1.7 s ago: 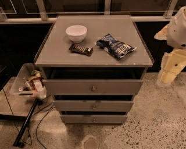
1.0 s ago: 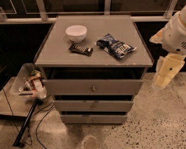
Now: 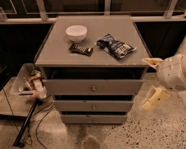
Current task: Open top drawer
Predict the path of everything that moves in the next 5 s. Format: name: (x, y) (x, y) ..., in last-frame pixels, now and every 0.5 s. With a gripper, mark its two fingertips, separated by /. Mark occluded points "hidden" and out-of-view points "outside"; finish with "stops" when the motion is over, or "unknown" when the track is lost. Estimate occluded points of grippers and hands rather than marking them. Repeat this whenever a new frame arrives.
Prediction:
robot gripper: (142, 60)/(142, 108) (136, 64)/(135, 109) (131, 67)/(128, 110) (126, 71)/(122, 111) (124, 73)/(118, 109) (121, 73)/(115, 107) (119, 72)/(114, 105) (118, 69)/(114, 101) (117, 68)/(115, 99) (112, 71)/(111, 102) (110, 72)/(110, 103)

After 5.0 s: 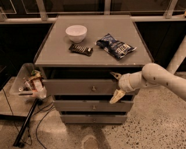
robot gripper: (110, 72)/(110, 103) (109, 75)/(108, 96) (108, 77)/(107, 90) (107, 79)/(107, 87) (107, 81)/(107, 86) (107, 82)/(107, 86) (108, 84)/(108, 86) (108, 84)/(108, 86) (108, 82)/(107, 91) (110, 75)/(108, 99) (114, 74)/(111, 106)

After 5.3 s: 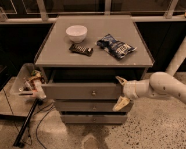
robot gripper: (116, 77)/(113, 110) (117, 78)/(113, 111) (117, 78)/(112, 108) (115, 81)/(111, 98) (115, 81)/(113, 93) (114, 82)/(113, 91) (114, 82)/(113, 91) (112, 87)/(112, 90) (111, 91)/(111, 93) (111, 90)/(111, 95) (114, 81)/(112, 95)

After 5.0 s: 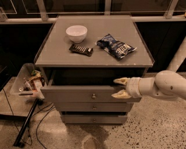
robot gripper: (114, 81)/(112, 95) (114, 78)/(111, 101) (114, 76)/(111, 106) (114, 74)/(110, 110) (111, 74)/(108, 109) (109, 74)/(106, 109) (109, 76)/(107, 111) (113, 77)/(110, 111) (118, 76)/(114, 109) (116, 80)/(112, 103) (113, 85)/(112, 97)

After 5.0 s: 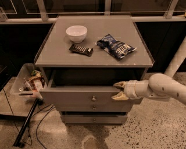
robot gripper: (113, 85)/(112, 97) (114, 88)/(112, 99) (114, 89)/(112, 100) (114, 90)/(112, 101) (114, 91)/(112, 102) (114, 91)/(112, 102) (114, 89)/(112, 101) (114, 87)/(112, 100) (115, 90)/(113, 101) (115, 92)/(113, 103) (115, 93)/(113, 103)

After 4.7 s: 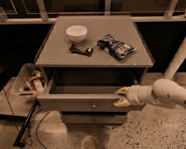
robot gripper: (115, 93)/(113, 104) (115, 93)/(113, 103) (115, 92)/(113, 103) (116, 89)/(113, 102) (117, 89)/(114, 102) (117, 92)/(115, 103) (117, 94)/(115, 104) (117, 95)/(115, 106) (117, 96)/(115, 107) (117, 96)/(115, 107) (118, 95)/(117, 107)

